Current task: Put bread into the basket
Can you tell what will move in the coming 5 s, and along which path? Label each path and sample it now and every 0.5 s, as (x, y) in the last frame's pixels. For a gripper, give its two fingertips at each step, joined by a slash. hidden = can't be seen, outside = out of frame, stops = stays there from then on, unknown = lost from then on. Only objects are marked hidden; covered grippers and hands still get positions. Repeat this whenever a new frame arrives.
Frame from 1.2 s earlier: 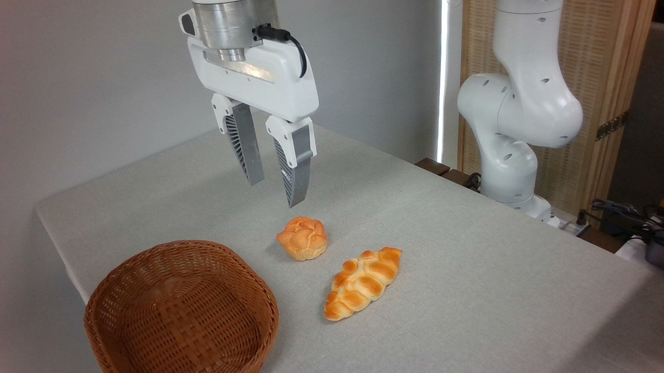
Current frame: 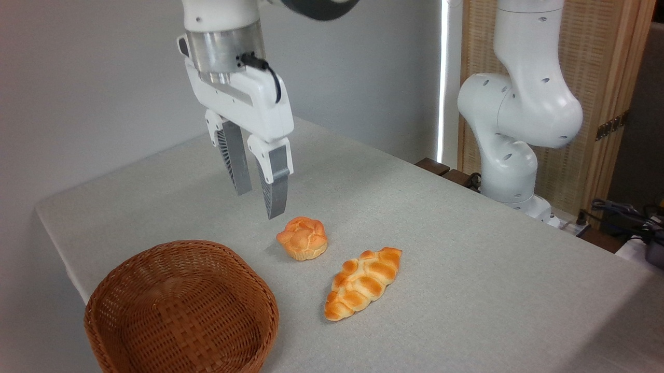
round bread roll: (303, 238) (303, 238) (303, 238) (303, 239) (302, 239) (294, 229) (235, 224) (194, 263) (183, 282) (177, 293) (177, 293)
robot gripper: (245, 194)/(276, 218) (260, 208)/(286, 232) (278, 222)/(302, 246) (283, 230)/(305, 253) (287, 234)/(303, 251) (278, 224)/(294, 241) (217, 217)/(234, 234) (178, 256)/(193, 275) (167, 257)/(184, 279) (161, 246)/(182, 270) (208, 216)/(237, 238)

